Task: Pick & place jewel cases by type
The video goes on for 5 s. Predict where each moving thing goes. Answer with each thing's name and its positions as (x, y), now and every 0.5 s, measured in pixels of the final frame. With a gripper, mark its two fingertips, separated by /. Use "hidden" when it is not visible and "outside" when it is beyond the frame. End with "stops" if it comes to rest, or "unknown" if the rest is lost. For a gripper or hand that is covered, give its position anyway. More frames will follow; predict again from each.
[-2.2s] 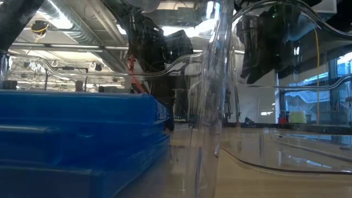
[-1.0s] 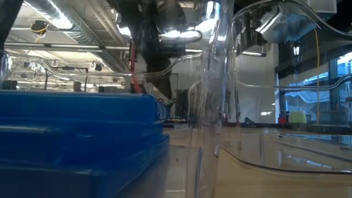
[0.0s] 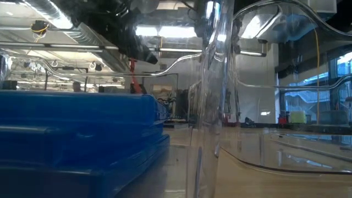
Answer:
clear jewel case with dark insert: (184, 121) (184, 121) (184, 121) (184, 121) (184, 121) (184, 121) (184, 121) (198, 109) (202, 106) (208, 93) (220, 75)
robot's left gripper: (155, 62)/(156, 62) (151, 68)/(151, 68) (150, 68)/(151, 68) (148, 70)/(149, 71) (147, 71)/(148, 72) (143, 76)/(143, 77) (141, 77)/(142, 78) (141, 78)/(141, 78) (141, 78)/(141, 78) (142, 77)/(142, 78) (148, 71)/(149, 71)
robot's right gripper: (205, 60)/(211, 66) (207, 61)/(204, 64) (199, 58)/(201, 64) (200, 58)/(207, 64) (208, 57)/(216, 63) (200, 76)/(211, 80) (200, 81)/(208, 84) (202, 83)/(206, 85) (206, 84)/(208, 84) (206, 76)/(207, 77) (218, 49)/(219, 49)

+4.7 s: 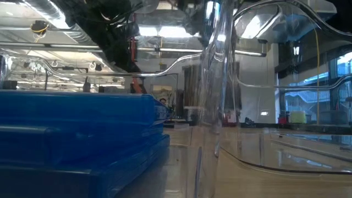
clear jewel case with dark insert: (211, 88) (227, 66) (242, 44) (258, 24) (274, 12) (290, 12) (307, 32) (325, 88) hidden hidden hidden
robot's left gripper: (142, 77)/(142, 77) (149, 70)/(149, 71) (153, 66)/(153, 65) (156, 62)/(156, 60) (156, 62)/(156, 60) (155, 62)/(154, 60) (154, 63)/(154, 61) (154, 64)/(154, 61) (154, 64)/(154, 61) (154, 64)/(153, 61) (147, 71)/(147, 70)
robot's right gripper: (211, 67)/(212, 67) (219, 35)/(220, 36) outside outside outside outside outside outside outside outside (298, 30)/(310, 34)

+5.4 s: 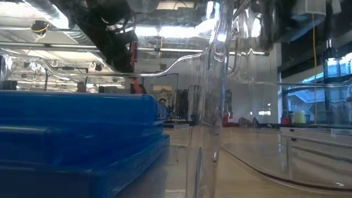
jewel case with printed cover: (183, 126) (183, 126) (183, 126) (183, 126) (183, 126) (183, 126) (183, 126) (186, 123) (194, 127) stops
robot's left gripper: (135, 77)/(137, 78) (137, 79)/(138, 80) (140, 78)/(141, 79) (141, 77)/(143, 77) (141, 77)/(143, 77) (142, 76)/(143, 76) (142, 76)/(144, 76) (142, 76)/(144, 76) (142, 76)/(144, 76) (149, 71)/(148, 69) (154, 100)/(152, 102)
robot's right gripper: (259, 47)/(267, 49) (196, 38)/(201, 41) (177, 67)/(180, 65) (175, 91)/(179, 87) (171, 103)/(177, 103) (173, 109)/(178, 108) (174, 122)/(179, 122) (189, 131)/(194, 130) (218, 133)/(221, 131) (229, 138)/(229, 134) (229, 138)/(228, 134)

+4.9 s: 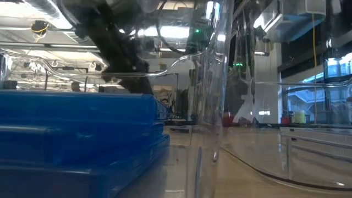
robot's left gripper: (152, 95)/(150, 96) (168, 115)/(165, 119) (164, 125)/(159, 129) (166, 129)/(160, 134) (165, 131)/(159, 136) (163, 132)/(158, 137) (163, 132)/(158, 136) (164, 131)/(159, 135) (166, 129)/(160, 134) (170, 125)/(164, 131) (175, 120)/(168, 127)
robot's right gripper: (229, 138)/(228, 134) (224, 138)/(224, 135) (218, 137)/(220, 135) (210, 136)/(212, 135) (207, 135)/(209, 135) (200, 114)/(201, 117) (204, 70)/(206, 78) (211, 101)/(215, 108) (211, 118)/(216, 124) (208, 122)/(214, 129) (208, 122)/(215, 129)

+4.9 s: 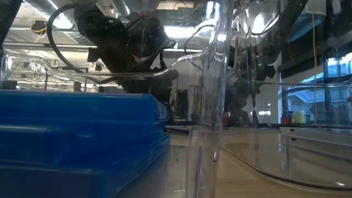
jewel case with printed cover: (186, 129) (190, 125) (201, 113) (204, 111) (212, 104) (214, 97) (215, 90) stops
robot's left gripper: (174, 120)/(168, 128) (175, 114)/(169, 121) (181, 89)/(177, 97) (186, 85)/(181, 94) (188, 73)/(184, 82) (196, 71)/(194, 76) (203, 65)/(202, 69) (204, 64)/(203, 67) (202, 64)/(201, 67) (204, 60)/(203, 64) (204, 60)/(203, 63)
robot's right gripper: (208, 122)/(215, 129) (210, 123)/(217, 131) (212, 121)/(218, 130) (212, 119)/(218, 129) (217, 115)/(223, 128) (210, 114)/(215, 126) (203, 109)/(208, 121) (209, 112)/(214, 125) (212, 114)/(217, 126) (213, 114)/(217, 127) (216, 113)/(219, 125)

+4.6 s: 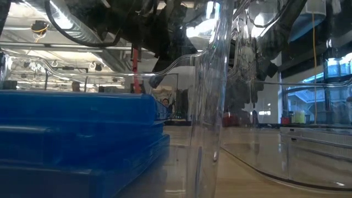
robot's right gripper: (213, 114)/(217, 127) (219, 106)/(221, 119) (222, 87)/(219, 94) (221, 88)/(217, 93) (214, 74)/(212, 83) (210, 68)/(208, 78) (210, 74)/(210, 85) (218, 80)/(208, 85) (217, 85)/(205, 95) (212, 82)/(197, 88) (211, 85)/(195, 90)

